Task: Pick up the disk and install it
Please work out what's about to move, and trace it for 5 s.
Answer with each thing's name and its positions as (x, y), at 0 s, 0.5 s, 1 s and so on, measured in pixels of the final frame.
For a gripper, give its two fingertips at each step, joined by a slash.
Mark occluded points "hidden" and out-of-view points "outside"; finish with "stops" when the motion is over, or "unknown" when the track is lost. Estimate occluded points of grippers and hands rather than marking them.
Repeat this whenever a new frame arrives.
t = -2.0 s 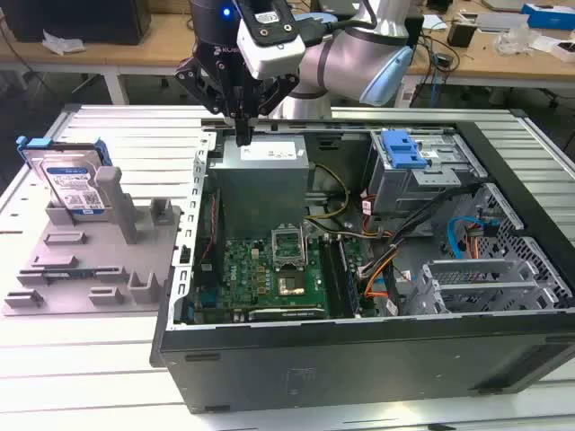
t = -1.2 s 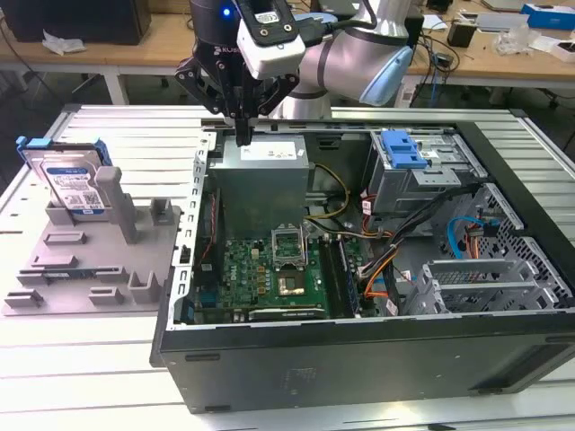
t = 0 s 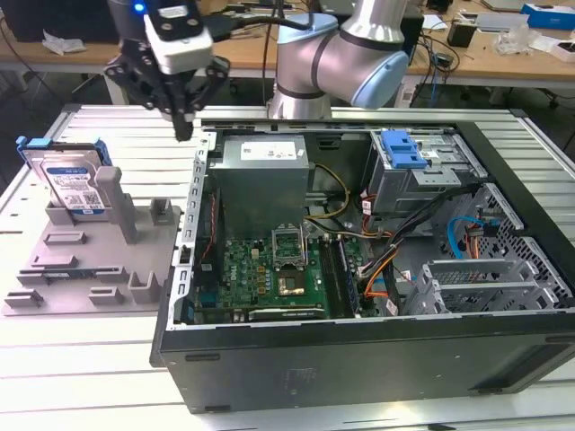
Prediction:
gripper: (187, 142)/(187, 142) (156, 140)/(155, 140) (128, 137)/(127, 137) (108, 134)/(107, 134) (90, 131)/(89, 131) (76, 125)/(75, 125) (71, 123)/(70, 123) stops

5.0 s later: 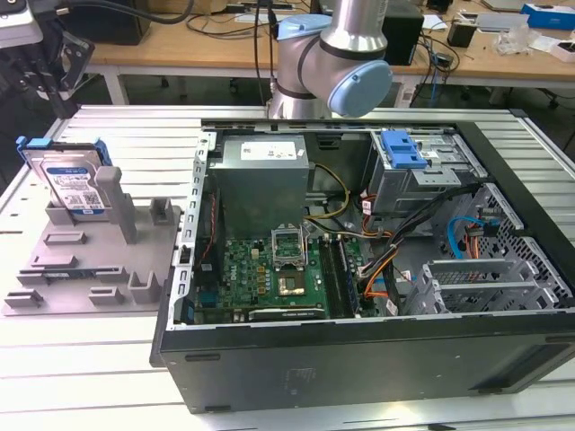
gripper: (68, 121)/(67, 121) (67, 122)/(67, 122) (67, 123)/(67, 123) (72, 122)/(61, 124) (80, 119)/(49, 126) (79, 118)/(48, 127) (78, 118)/(48, 127) (76, 117)/(47, 129) (74, 116)/(47, 130) stops

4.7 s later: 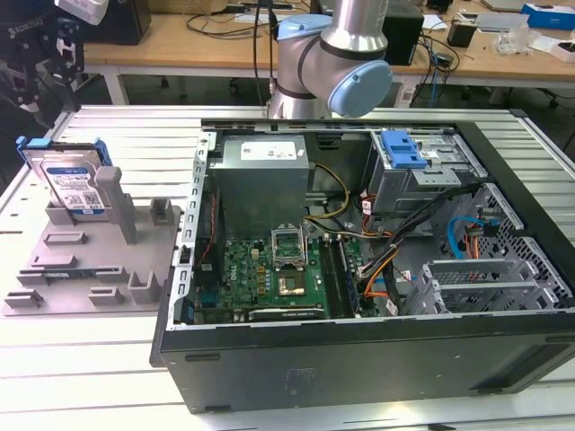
gripper: (71, 116)/(48, 131) (69, 116)/(49, 132) (66, 116)/(50, 133) (64, 116)/(52, 133) (64, 116)/(52, 134) (67, 111)/(56, 128) (55, 115)/(44, 131) (51, 116)/(41, 133) (47, 118)/(37, 135) (43, 121)/(34, 137) (41, 125)/(33, 142)

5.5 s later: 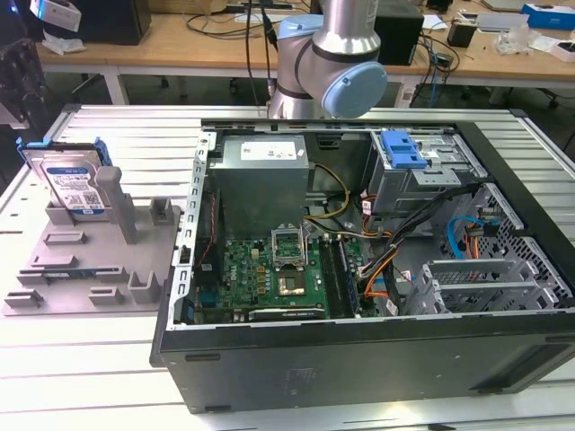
gripper: (42, 130)/(35, 147) (44, 132)/(35, 149) (45, 135)/(36, 152) (46, 138)/(37, 155) (47, 140)/(38, 157) (48, 144)/(40, 161) (49, 146)/(41, 163) (51, 149)/(42, 166) (52, 151)/(43, 168) stops

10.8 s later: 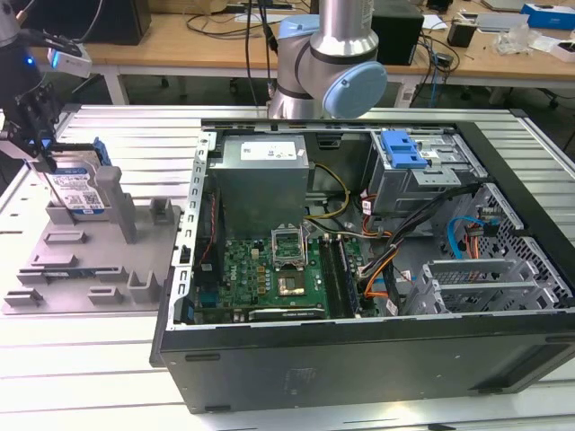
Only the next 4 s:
hard disk in blue caddy: (74, 180) (72, 174) (70, 169) (67, 163) (63, 154) (58, 142) (53, 127) (47, 109) (41, 94)
gripper: (55, 165)/(48, 177) (54, 163)/(47, 175) (49, 155)/(43, 167) (45, 146)/(38, 158) (40, 137)/(32, 149) (33, 123)/(25, 135) (25, 107)/(17, 118) (14, 83)/(5, 94) (6, 63)/outside

